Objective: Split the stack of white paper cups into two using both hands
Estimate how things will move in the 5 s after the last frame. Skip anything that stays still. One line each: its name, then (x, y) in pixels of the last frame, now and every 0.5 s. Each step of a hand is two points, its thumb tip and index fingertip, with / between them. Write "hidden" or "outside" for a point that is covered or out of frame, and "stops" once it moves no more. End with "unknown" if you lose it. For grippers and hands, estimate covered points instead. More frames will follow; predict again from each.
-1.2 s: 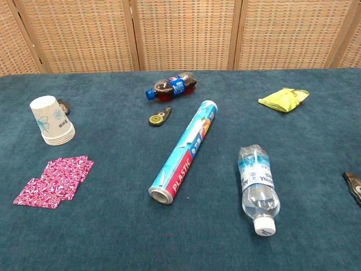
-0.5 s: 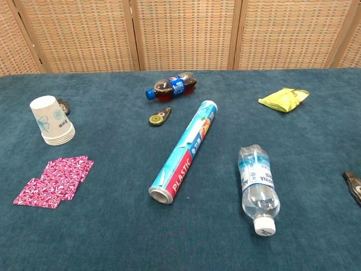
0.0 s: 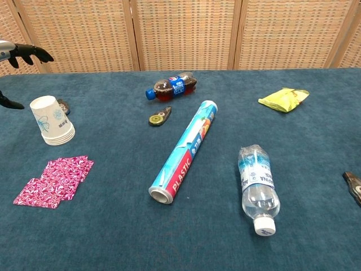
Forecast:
white paper cups with blue print: (52, 119) (52, 119) (53, 115) (60, 86) (108, 50) (165, 49) (196, 59) (197, 64) (196, 66) (196, 64) (194, 62)
white paper cup with green print: (54, 123) (54, 123) (55, 119) (64, 90) (114, 51) (173, 50) (203, 60) (205, 65) (204, 66) (204, 64) (206, 62)
left hand: (23, 107)/(53, 60) (39, 118)/(61, 86) (45, 121)/(57, 96) (52, 92)/(58, 66) (98, 54)/(95, 31) (156, 51)/(151, 32) (187, 60)/(183, 43) (189, 65)/(184, 48) (189, 69)/(184, 52) (190, 70)/(184, 54) (188, 68)/(183, 54)
right hand: outside outside outside outside (333, 15)/(313, 0) (311, 40)/(284, 8) (274, 65)/(242, 20) (243, 65)/(219, 29) (230, 57)/(214, 33) (227, 46)/(219, 37) (228, 43)/(224, 40)

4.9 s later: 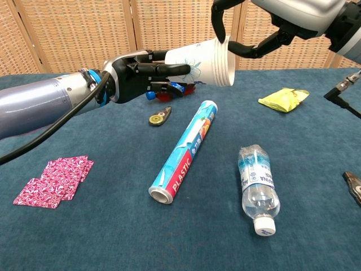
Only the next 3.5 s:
white paper cups with blue print: (196, 63) (188, 58) (157, 52) (104, 68) (59, 99) (56, 119) (61, 125) (61, 125)
white paper cup with green print: (204, 63) (217, 57) (271, 55) (327, 68) (339, 104) (336, 122) (346, 144) (346, 144)
left hand: (190, 69)/(184, 55) (182, 65)/(175, 51) (148, 58)/(143, 43) (95, 73)/(98, 49) (51, 105)/(61, 80) (43, 120)/(58, 91) (38, 109)/(59, 56) outside
right hand: (226, 45)/(222, 42) (237, 36)/(233, 32) (280, 31)/(274, 28) (333, 49)/(326, 48) (338, 92)/(328, 92) (335, 101)/(305, 90) (344, 85)/(283, 42) outside

